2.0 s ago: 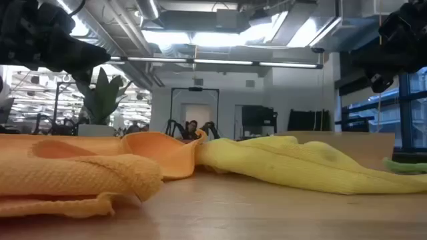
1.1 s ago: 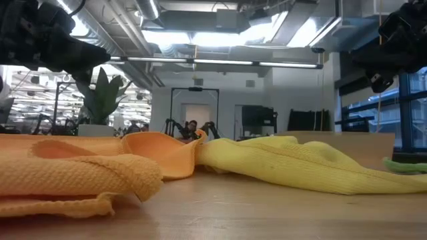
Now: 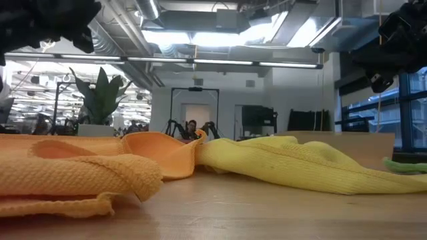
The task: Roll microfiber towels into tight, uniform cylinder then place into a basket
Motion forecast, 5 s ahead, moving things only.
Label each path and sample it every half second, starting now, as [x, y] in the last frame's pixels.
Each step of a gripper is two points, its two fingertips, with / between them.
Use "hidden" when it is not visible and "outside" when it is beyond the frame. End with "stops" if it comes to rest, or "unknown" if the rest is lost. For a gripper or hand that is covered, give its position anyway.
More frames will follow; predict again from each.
robot's left gripper: [99, 3]/outside outside [101, 29]/[96, 22] [89, 23]/[84, 14] [101, 14]/[96, 5] [96, 76]/[92, 72] [105, 101]/[100, 95] [102, 118]/[95, 114] [96, 152]/[89, 152] [111, 135]/[105, 135] [110, 140]/[104, 140]
robot's right gripper: [353, 61]/[352, 63] [353, 59]/[351, 61] [378, 15]/[377, 16] [371, 23]/[371, 23] [360, 27]/[360, 27] [365, 28]/[365, 28] [358, 39]/[358, 39] [357, 36]/[357, 36] stops

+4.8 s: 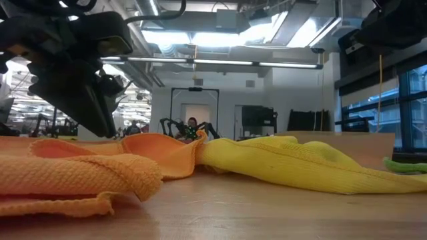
orange microfiber towel: [85, 172] [85, 172] [86, 169] [89, 161] [97, 146] [94, 165] [83, 166] [84, 167] [84, 168] [84, 161] [81, 153]
robot's left gripper: [111, 136]/[105, 135] [108, 147]/[103, 146] [101, 148]/[100, 148] [122, 108]/[122, 108] [126, 76]/[126, 76] [107, 123]/[107, 123] [104, 127]/[104, 127] [100, 130]/[99, 130] [87, 133]/[87, 133] [91, 106]/[91, 106] [91, 82]/[91, 82]

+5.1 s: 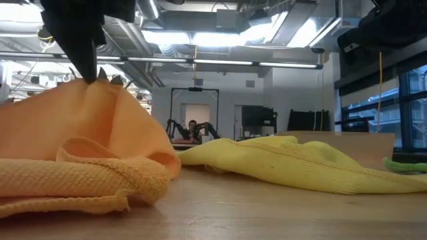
robot's left gripper: [85, 81]/[85, 81] [65, 81]/[65, 81] [74, 82]/[74, 82] [76, 82]/[76, 82] [80, 82]/[80, 82] [83, 81]/[83, 81] [79, 84]/[79, 84] [84, 84]/[84, 84] stops
robot's right gripper: [351, 36]/[351, 36] [351, 34]/[350, 35] [303, 38]/[303, 38] [211, 22]/[211, 23] [122, 87]/[122, 87] [127, 136]/[128, 136] [130, 131]/[130, 131] [139, 142]/[140, 140] [139, 152]/[140, 147] [136, 149]/[137, 143] [133, 169]/[134, 161]

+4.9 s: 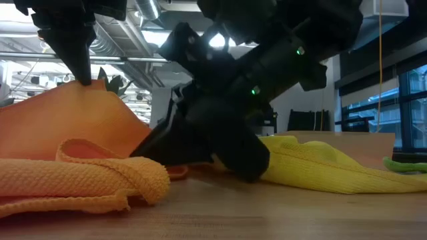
orange microfiber towel: [78, 153] [79, 152] [79, 150] [81, 149] [90, 143] [133, 119] [168, 99] [167, 93] [165, 91] [157, 100] [150, 109]
robot's left gripper: [86, 84]/[86, 84] [84, 84]/[84, 84] [83, 84]/[83, 84] [83, 84]/[83, 84] [102, 67]/[102, 67] [118, 29]/[118, 29] outside outside [109, 12]/[109, 12] [75, 22]/[75, 22] [10, 48]/[10, 48]
robot's right gripper: [131, 168]/[133, 160] [138, 165]/[141, 157] [140, 161]/[141, 161] [151, 133]/[151, 133] [194, 75]/[194, 75] [215, 43]/[215, 43] [226, 11]/[226, 11] outside [229, 15]/[229, 15] [278, 45]/[278, 45] [329, 88]/[329, 88]

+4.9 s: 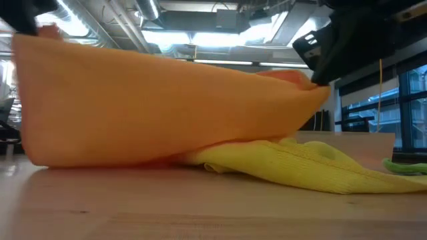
orange microfiber towel: [149, 107] [154, 119] [159, 131] [162, 136] [164, 137] [158, 142] [147, 149] stops
robot's left gripper: [22, 39]/[22, 39] [50, 80]/[50, 80] [74, 91]/[74, 91] [99, 95]/[99, 95] [84, 112]/[84, 112] [83, 120]/[83, 120] [83, 122]/[83, 122] [85, 120]/[90, 122] [94, 108]/[98, 110] [107, 128]/[109, 129] [98, 152]/[100, 154]
robot's right gripper: [319, 84]/[319, 84] [299, 95]/[299, 95] [264, 104]/[264, 104] [245, 108]/[245, 108] [235, 103]/[235, 103] [233, 108]/[233, 108] [232, 107]/[233, 107] [230, 105]/[231, 103] [229, 91]/[226, 90] [265, 114]/[254, 113] [302, 136]/[283, 137]

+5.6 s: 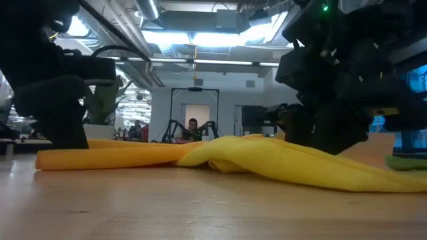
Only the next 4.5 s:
orange microfiber towel: [140, 153] [121, 157] [120, 156] [120, 157] [119, 157] [119, 158] [118, 159] [116, 160] [115, 162] [115, 164]
yellow microfiber towel: [294, 165] [288, 159] [271, 153] [268, 144] [263, 136] [271, 146] [276, 153] [272, 152] [273, 148] [270, 142]
robot's left gripper: [80, 166]/[80, 168] [70, 169]/[69, 169] [70, 169]/[69, 169] [72, 168]/[71, 167] [74, 163]/[72, 162] [47, 168]/[43, 166] [51, 167]/[48, 166] [51, 167]/[48, 165] [54, 188]/[51, 184] [60, 182]/[57, 176]
robot's right gripper: [302, 179]/[286, 175] [282, 176]/[273, 170] [266, 166]/[264, 160] [253, 138]/[253, 131] [251, 86]/[249, 83] [282, 116]/[278, 112] [298, 142]/[285, 141] [300, 163]/[300, 163] [292, 172]/[292, 172] [282, 156]/[282, 156]

